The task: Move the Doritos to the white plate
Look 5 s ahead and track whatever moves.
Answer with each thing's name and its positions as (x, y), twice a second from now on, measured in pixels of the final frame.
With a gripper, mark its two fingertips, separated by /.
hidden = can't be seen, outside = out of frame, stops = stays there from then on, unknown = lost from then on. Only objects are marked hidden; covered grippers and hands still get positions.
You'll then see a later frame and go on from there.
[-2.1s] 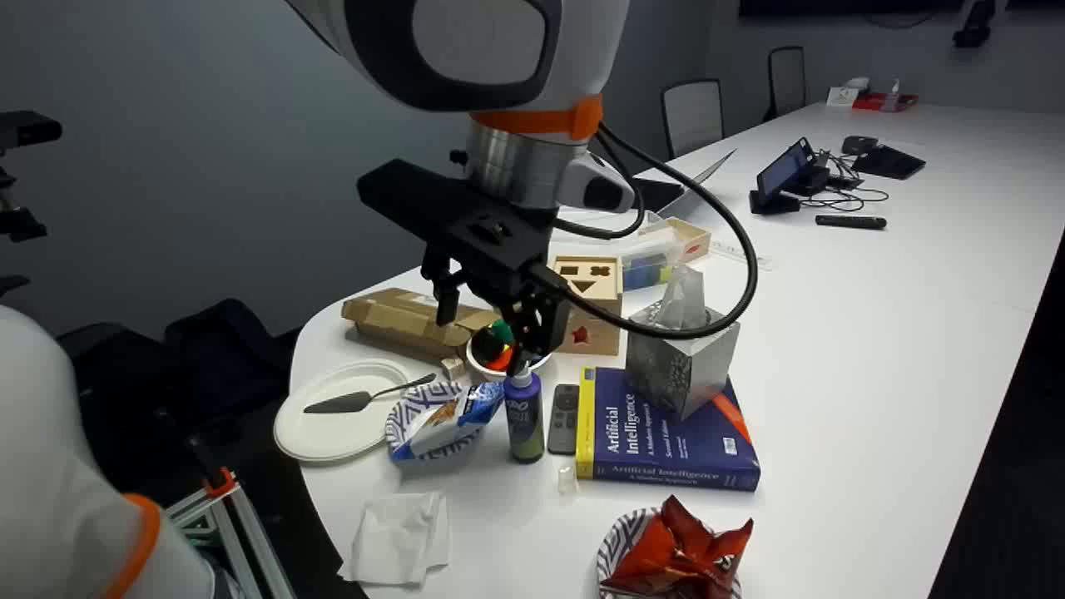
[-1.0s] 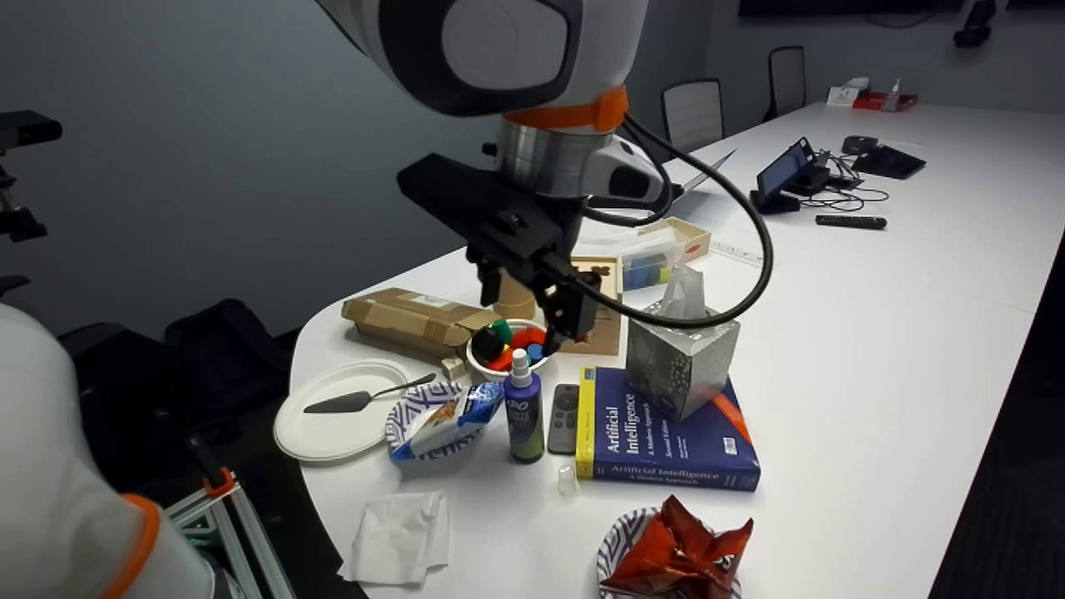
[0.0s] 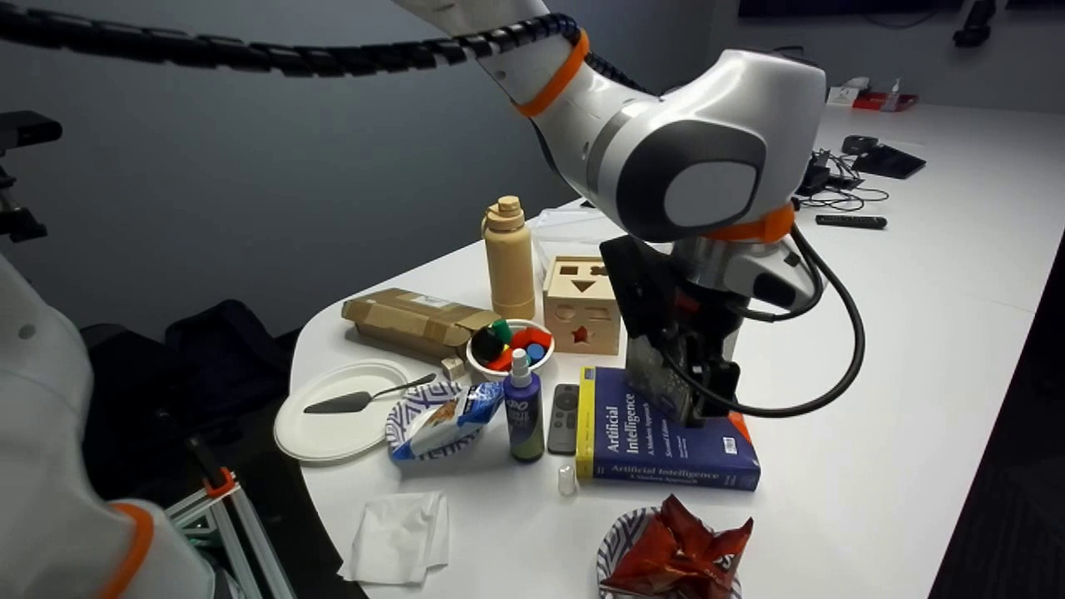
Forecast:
red Doritos bag: (677, 556) (677, 556) (677, 556) (678, 556) (679, 559) (680, 559) (674, 534) (652, 496) (568, 413) (505, 367) (499, 360)
gripper: (692, 423)/(668, 369) (705, 487)/(704, 431) (687, 513)/(699, 465) (676, 532)/(691, 491) (673, 544)/(682, 516) (679, 538)/(681, 532) (687, 519)/(687, 517) (660, 469)/(660, 467) (560, 383)/(560, 381) (496, 346)/(495, 345) (481, 346)/(480, 345)

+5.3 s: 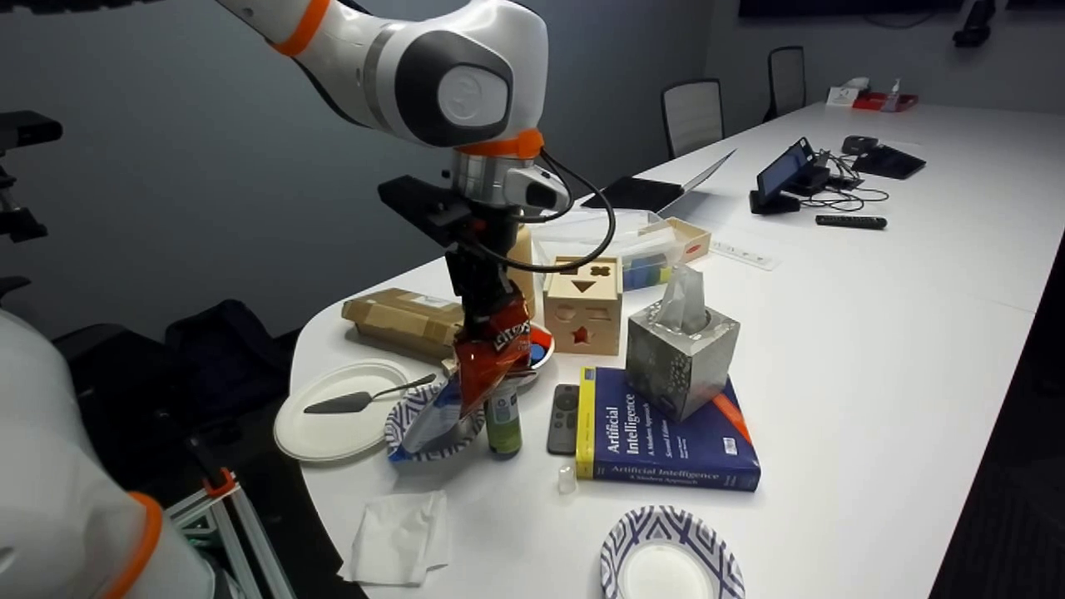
red Doritos bag: (494, 354) (485, 304) (476, 289) (454, 329) (454, 334) (432, 341) (381, 361) (367, 377) (376, 398) stops
gripper: (475, 336)/(473, 335) (465, 290)/(464, 289) (453, 274)/(451, 273) (438, 309)/(435, 308) (438, 316)/(436, 315) (418, 322)/(416, 321) (365, 343)/(363, 342) (350, 357)/(348, 356) (360, 375)/(358, 374) (368, 388)/(365, 386) (376, 391)/(347, 371)

